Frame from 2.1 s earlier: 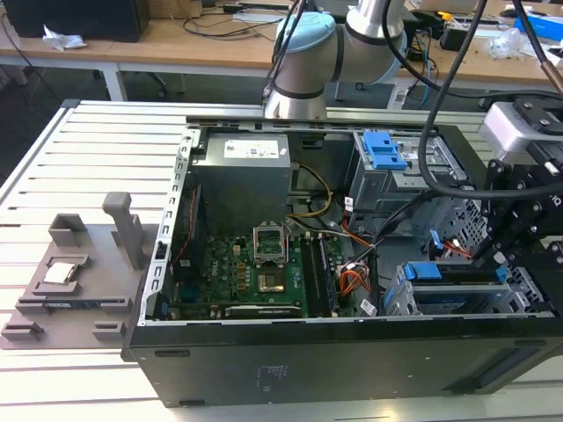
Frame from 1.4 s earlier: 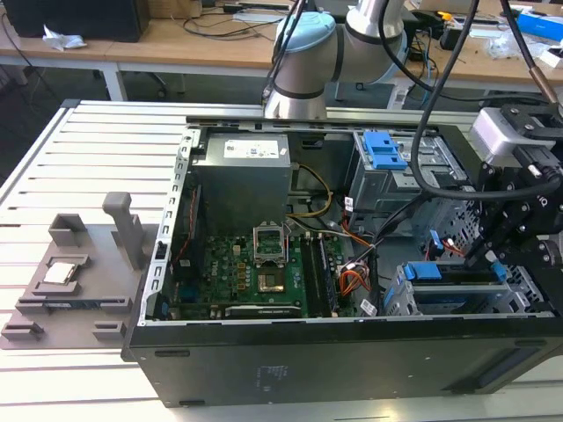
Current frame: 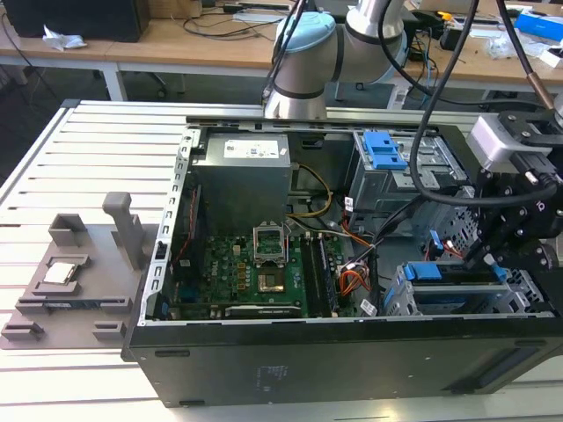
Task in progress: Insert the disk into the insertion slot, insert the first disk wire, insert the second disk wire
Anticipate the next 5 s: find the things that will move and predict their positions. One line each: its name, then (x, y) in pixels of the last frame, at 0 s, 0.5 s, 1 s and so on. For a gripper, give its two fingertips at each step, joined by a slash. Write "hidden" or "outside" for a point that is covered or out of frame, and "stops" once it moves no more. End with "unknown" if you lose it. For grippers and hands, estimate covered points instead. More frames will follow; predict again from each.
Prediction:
gripper: (476, 257)/(479, 262) (476, 257)/(479, 263) (474, 254)/(480, 265) (483, 244)/(489, 254) (484, 240)/(491, 251) (489, 241)/(489, 241) (490, 239)/(490, 240) (490, 239)/(491, 240) (490, 239)/(491, 240) (485, 239)/(485, 240) (474, 240)/(475, 240)

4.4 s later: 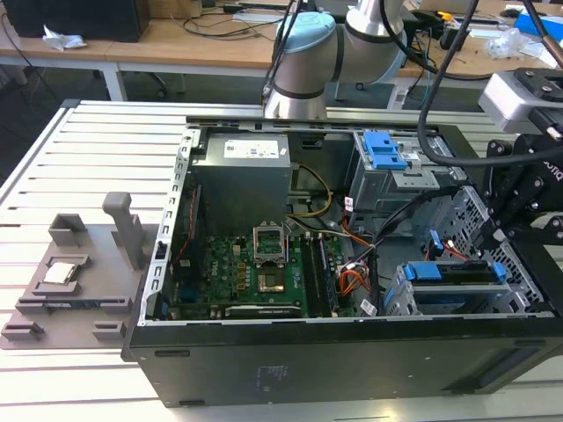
gripper: (487, 239)/(487, 240) (477, 240)/(477, 240) (462, 240)/(462, 241) (451, 240)/(451, 241) (446, 240)/(446, 240) (443, 238)/(443, 238) (439, 237)/(440, 238) (439, 235)/(439, 235) (436, 230)/(441, 240) (435, 226)/(443, 244) (436, 225)/(442, 244)

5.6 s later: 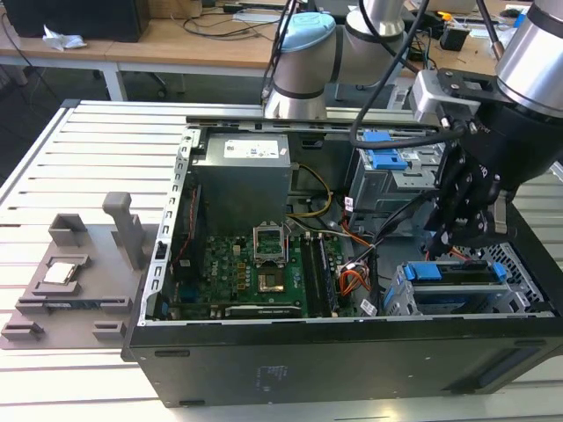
gripper: (437, 226)/(441, 245) (435, 230)/(440, 248) (435, 232)/(439, 250) (433, 234)/(438, 252) (433, 238)/(438, 256) (433, 238)/(438, 256) (435, 246)/(436, 249) (435, 246)/(436, 249) (439, 240)/(439, 243) (439, 239)/(440, 242) (453, 243)/(454, 246)

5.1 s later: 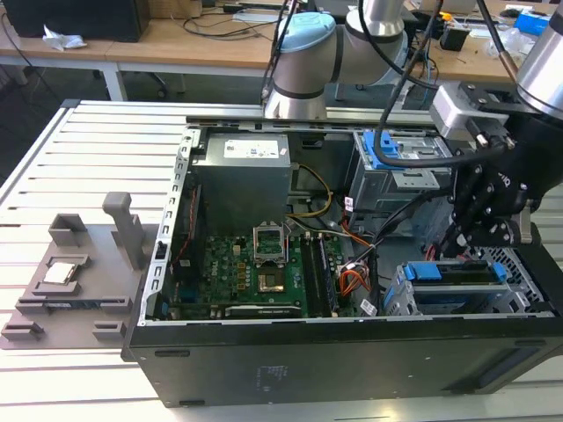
blue data cable with black connector: (442, 248) (449, 251) (452, 253) stops
gripper: (454, 245)/(456, 248) (460, 251)/(461, 254) (464, 252)/(466, 255) stops

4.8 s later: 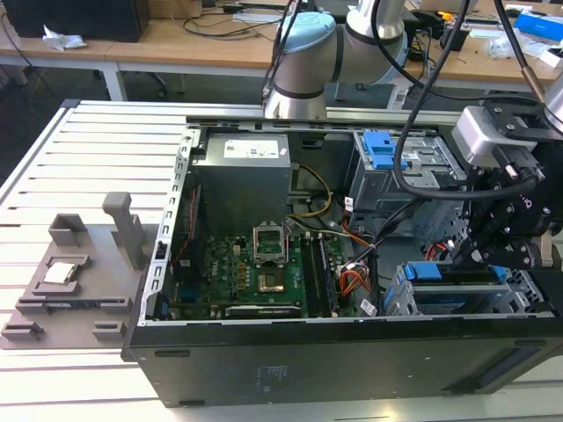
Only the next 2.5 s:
gripper: (466, 255)/(468, 258) (466, 256)/(468, 260) (464, 259)/(466, 262) (464, 260)/(465, 263) (467, 250)/(471, 259) (482, 227)/(484, 229)

